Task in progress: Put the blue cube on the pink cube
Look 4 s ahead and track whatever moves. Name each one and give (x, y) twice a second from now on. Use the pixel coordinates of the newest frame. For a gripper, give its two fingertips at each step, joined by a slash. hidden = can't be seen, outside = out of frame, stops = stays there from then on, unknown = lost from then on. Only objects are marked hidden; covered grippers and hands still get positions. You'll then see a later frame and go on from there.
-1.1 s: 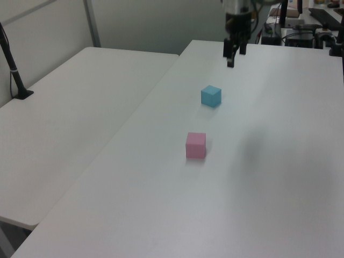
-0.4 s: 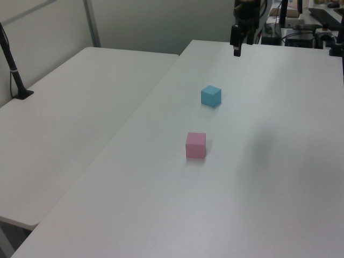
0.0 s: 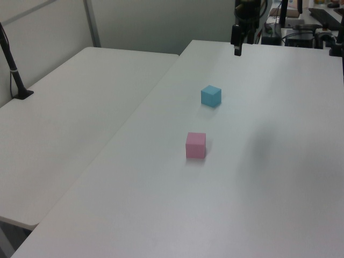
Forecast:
blue cube: (211, 96) (211, 96) (211, 96) (211, 96) (202, 100) (192, 120) (191, 131) (190, 134) (190, 134)
gripper: (250, 45)/(238, 56) (232, 58)/(220, 67) (220, 81)/(208, 89) (217, 90)/(206, 99) (205, 93)/(198, 100) (194, 115)/(187, 123) (193, 123)/(185, 134) (195, 110)/(183, 124) (225, 65)/(213, 78)

